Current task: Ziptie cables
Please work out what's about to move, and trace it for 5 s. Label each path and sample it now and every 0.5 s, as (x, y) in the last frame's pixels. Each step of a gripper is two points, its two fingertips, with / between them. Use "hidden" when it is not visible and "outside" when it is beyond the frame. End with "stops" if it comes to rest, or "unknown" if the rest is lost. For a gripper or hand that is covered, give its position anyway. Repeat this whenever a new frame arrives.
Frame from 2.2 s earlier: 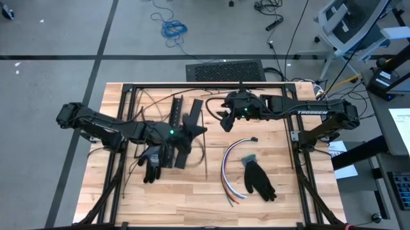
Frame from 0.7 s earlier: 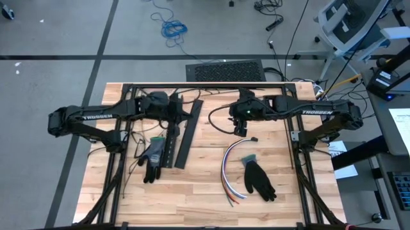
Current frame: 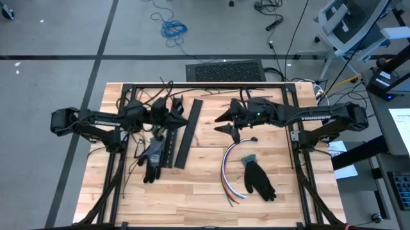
black zip tie: (179, 111) (189, 116) (197, 119) (204, 119) (203, 118) (201, 115) (204, 116) stops
robot's left gripper: (188, 124)/(188, 124) (197, 123)/(197, 123) (205, 126)/(205, 126) (210, 127)/(210, 127) (209, 126)/(209, 126) (206, 128)/(206, 128) (208, 129)/(208, 129) (214, 126)/(214, 126) (214, 125)/(214, 125) (214, 126)/(214, 126) (211, 129)/(211, 129)
robot's right gripper: (214, 128)/(215, 121) (210, 136)/(207, 132) (212, 138)/(207, 134) (215, 139)/(210, 136) (212, 136)/(210, 135) (223, 130)/(216, 127) (214, 136)/(209, 132) (215, 136)/(210, 132) (215, 139)/(212, 137) stops

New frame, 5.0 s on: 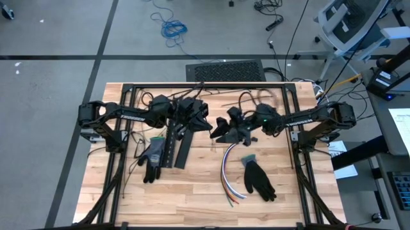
black zip tie: (206, 116) (205, 119) (200, 118) (210, 118) (211, 118) (211, 120) (212, 122) (210, 122) (203, 106) (202, 89) (208, 76)
robot's left gripper: (211, 129)/(211, 129) (208, 133)/(208, 133) (206, 133)/(206, 133) (215, 127)/(215, 127) (216, 129)/(216, 129) (215, 131)/(215, 131) (217, 124)/(216, 126) (194, 78)/(190, 84) (168, 73)/(164, 80) (186, 99)/(183, 105) (190, 102)/(190, 109)
robot's right gripper: (215, 140)/(210, 136) (213, 137)/(208, 133) (214, 135)/(210, 132) (214, 136)/(210, 133) (214, 136)/(210, 133) (212, 136)/(212, 136) (214, 138)/(214, 138) (213, 139)/(213, 139) (204, 116)/(204, 116) (204, 102)/(204, 102) (208, 88)/(208, 88)

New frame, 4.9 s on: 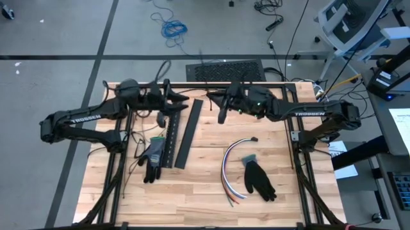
black zip tie: (205, 79) (219, 63) (211, 70) (209, 73) (209, 73) (210, 73) (210, 73) (206, 79) (211, 86) (216, 93) (224, 110)
robot's left gripper: (189, 100)/(188, 107) (189, 93)/(192, 100) (201, 100)/(206, 106) (206, 100)/(210, 106) (202, 97)/(207, 103) (202, 97)/(207, 102) (206, 100)/(206, 101) (206, 100)/(206, 100) (206, 100)/(206, 101) (204, 106)/(204, 106) (200, 118)/(200, 119)
robot's right gripper: (207, 92)/(207, 92) (214, 80)/(214, 80) (207, 86)/(207, 86) (207, 87)/(207, 87) (206, 89)/(206, 89) (206, 89)/(206, 89) (206, 89)/(206, 89) (201, 93)/(202, 91) (200, 92)/(206, 86) (214, 76)/(223, 69) (277, 47)/(290, 43)

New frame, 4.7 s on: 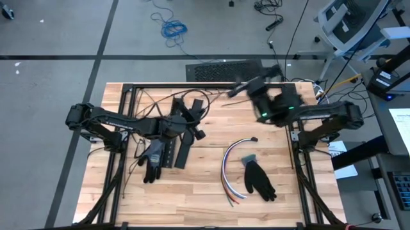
black zip tie: (218, 95) (227, 120) (225, 119) (221, 111) (219, 109) (216, 107) (214, 105) (204, 101) (200, 104) (194, 110) (202, 108)
robot's left gripper: (204, 110)/(205, 111) (200, 129)/(200, 130) (198, 133)/(198, 133) (195, 138)/(195, 139) (199, 134)/(199, 135) (199, 134)/(199, 134) (200, 133)/(200, 133) (207, 119)/(204, 124) (188, 85)/(189, 93) (187, 98)/(187, 106) (199, 108)/(198, 115)
robot's right gripper: (236, 61)/(248, 55) (279, 58)/(291, 51) (244, 109)/(247, 100) (211, 125)/(211, 115) (201, 128)/(200, 119) (202, 129)/(200, 121) (202, 126)/(202, 126) (202, 127)/(202, 127) (206, 128)/(206, 128) (213, 87)/(213, 87) (220, 92)/(220, 92)

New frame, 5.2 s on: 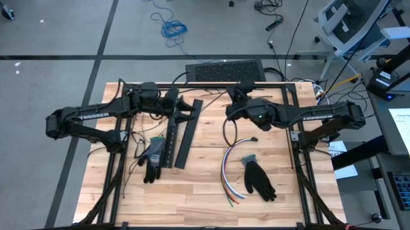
black zip tie: (206, 107) (211, 120) (204, 116) (204, 116) (203, 115) (203, 114) (203, 104) (201, 100) (200, 102) (197, 106) (194, 110)
robot's left gripper: (195, 110)/(195, 117) (193, 109)/(193, 112) (204, 117)/(205, 116) (207, 117)/(207, 116) (207, 119)/(207, 119) (207, 118)/(207, 118) (206, 111)/(206, 111) (203, 100)/(203, 100) (203, 109)/(203, 109) (202, 107)/(202, 107) (201, 115)/(201, 115)
robot's right gripper: (228, 88)/(228, 88) (224, 99)/(224, 99) (211, 102)/(211, 102) (210, 102)/(210, 102) (210, 101)/(210, 101) (210, 100)/(210, 99) (211, 102)/(212, 95) (224, 88)/(227, 83) (203, 99)/(204, 94) (199, 102)/(199, 96) (195, 104)/(195, 98)

